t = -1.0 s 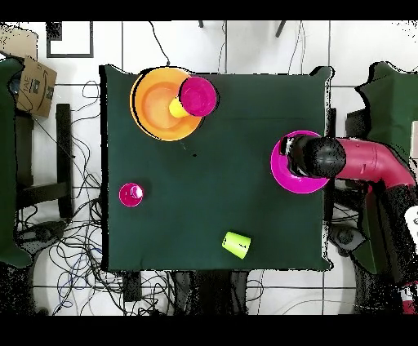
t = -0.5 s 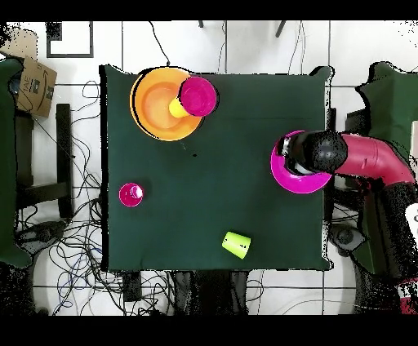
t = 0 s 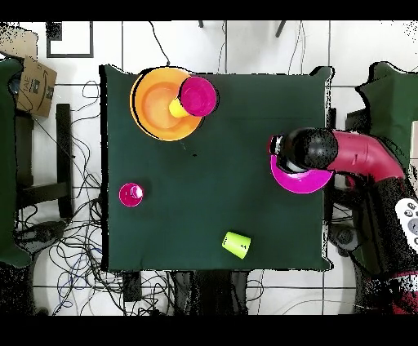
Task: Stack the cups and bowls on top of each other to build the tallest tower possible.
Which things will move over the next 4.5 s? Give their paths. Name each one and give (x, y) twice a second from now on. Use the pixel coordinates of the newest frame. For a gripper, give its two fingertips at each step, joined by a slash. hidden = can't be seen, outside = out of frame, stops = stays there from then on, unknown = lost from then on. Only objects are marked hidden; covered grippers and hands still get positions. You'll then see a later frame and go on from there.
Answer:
magenta bowl: (302, 162) (302, 162) (302, 162) (302, 162) (303, 164) (305, 168) (307, 171) (309, 171) (311, 167) (314, 151)
gripper: (276, 144)/(288, 147) (269, 145)/(282, 147) (265, 151)/(278, 154) (267, 160)/(279, 162) (267, 165)/(279, 168) (269, 163)/(280, 165) (273, 162)/(281, 164) (277, 162)/(283, 163) (282, 159)/(286, 159) (288, 150)/(288, 150)

